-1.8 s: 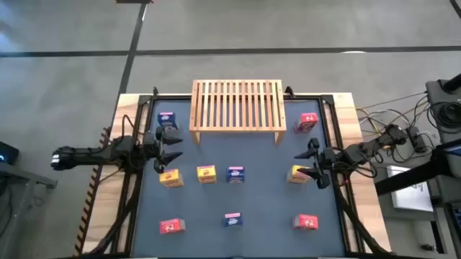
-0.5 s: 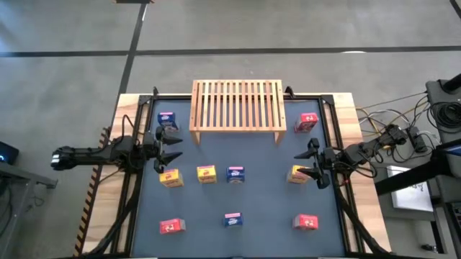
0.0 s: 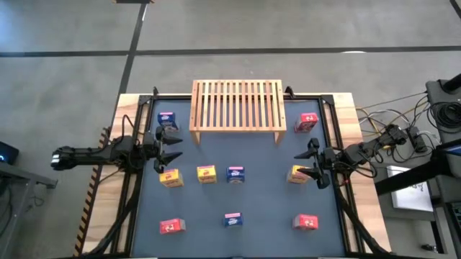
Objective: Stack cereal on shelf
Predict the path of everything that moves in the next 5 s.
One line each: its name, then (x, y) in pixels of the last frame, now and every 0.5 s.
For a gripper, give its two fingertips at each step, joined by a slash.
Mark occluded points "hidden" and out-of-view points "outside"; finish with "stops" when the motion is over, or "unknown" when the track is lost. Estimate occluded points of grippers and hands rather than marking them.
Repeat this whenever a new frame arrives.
robot's right gripper: (294, 171)/(292, 161) (294, 171)/(292, 161) (294, 171)/(292, 161) (294, 171)/(292, 161) (294, 171)/(292, 161) (294, 170)/(292, 159) (298, 165)/(296, 155) (287, 168)/(288, 157) (301, 178)/(303, 166) (305, 180)/(307, 168) (305, 174)/(308, 164)

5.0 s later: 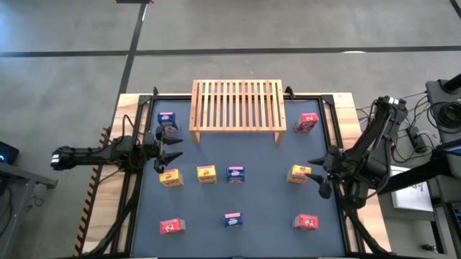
yellow cereal box: (298, 174) (298, 174) (298, 174) (298, 173) (298, 172) (298, 171) (289, 166) (280, 160) (271, 151) (268, 128) (270, 96)
robot's right gripper: (305, 174)/(308, 164) (304, 174)/(307, 164) (302, 179)/(306, 163) (303, 178)/(308, 163) (304, 175)/(307, 164) (304, 174)/(306, 166) (300, 161)/(304, 152) (291, 155)/(295, 146) (277, 158)/(280, 148) (275, 128)/(279, 119) (275, 101)/(279, 92)

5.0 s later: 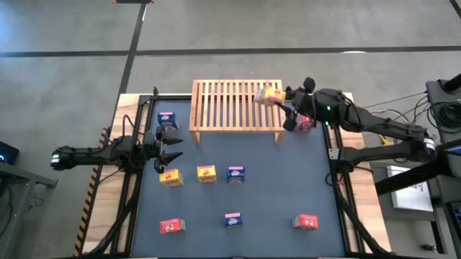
yellow cereal box: (270, 96) (268, 86) (267, 82) (268, 81) stops
robot's right gripper: (275, 101)/(279, 92) (273, 89)/(277, 82) (270, 83)/(273, 75) (271, 81)/(273, 73) (271, 82)/(274, 73) (277, 79)/(282, 68) (285, 88)/(289, 77) (276, 135)/(277, 122) (276, 169)/(274, 156) (274, 179)/(271, 166) (270, 185)/(268, 173)

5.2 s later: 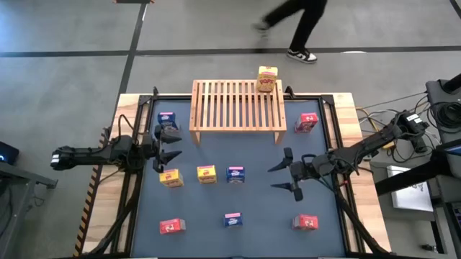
robot's left gripper: (182, 139)/(182, 151) (178, 138)/(180, 149) (182, 150)/(183, 162) (171, 165)/(173, 177) (166, 168)/(169, 180) (168, 171)/(170, 182) (169, 172)/(171, 184) (166, 169)/(168, 181) (165, 169)/(168, 181) (167, 173)/(169, 182) (169, 175)/(170, 182)

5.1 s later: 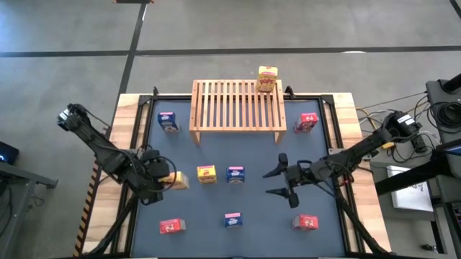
yellow cereal box: (174, 181) (185, 178) (203, 178) (221, 178) (227, 176) (229, 174) (229, 175) (230, 176) (229, 173) (244, 148) (274, 112)
robot's left gripper: (171, 175)/(172, 182) (176, 169)/(177, 177) (198, 175)/(199, 184) (216, 171)/(216, 180) (221, 171)/(220, 180) (223, 169)/(223, 178) (224, 170)/(224, 179) (224, 169)/(223, 179) (216, 159)/(216, 175) (209, 153)/(209, 170) (208, 158)/(206, 175)
robot's right gripper: (265, 191)/(262, 178) (262, 190)/(260, 176) (252, 188)/(251, 175) (236, 184)/(238, 169) (234, 182)/(237, 164) (234, 185)/(235, 167) (234, 184)/(235, 168) (235, 180)/(235, 172) (235, 177)/(236, 169) (254, 152)/(255, 144) (280, 117)/(282, 110)

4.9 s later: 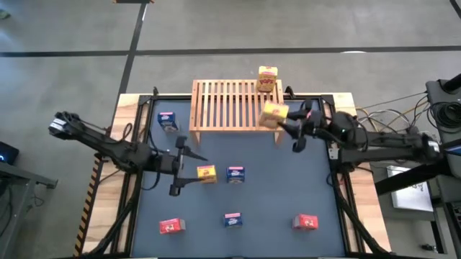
yellow cereal box: (274, 115) (273, 101) (269, 95) stops
robot's left gripper: (207, 160)/(205, 177) (213, 149)/(212, 166) (224, 147)/(223, 164) (227, 143)/(227, 158) (228, 141)/(228, 154) (226, 140)/(226, 153) (222, 145)/(222, 157) (214, 156)/(213, 168) (212, 161)/(212, 175) (209, 163)/(209, 179) (208, 166)/(209, 177)
robot's right gripper: (278, 121)/(279, 114) (278, 107)/(280, 101) (275, 100)/(275, 95) (273, 102)/(274, 96) (274, 103)/(275, 94) (283, 101)/(285, 92) (294, 114)/(295, 103) (297, 131)/(295, 119) (292, 129)/(291, 118) stops

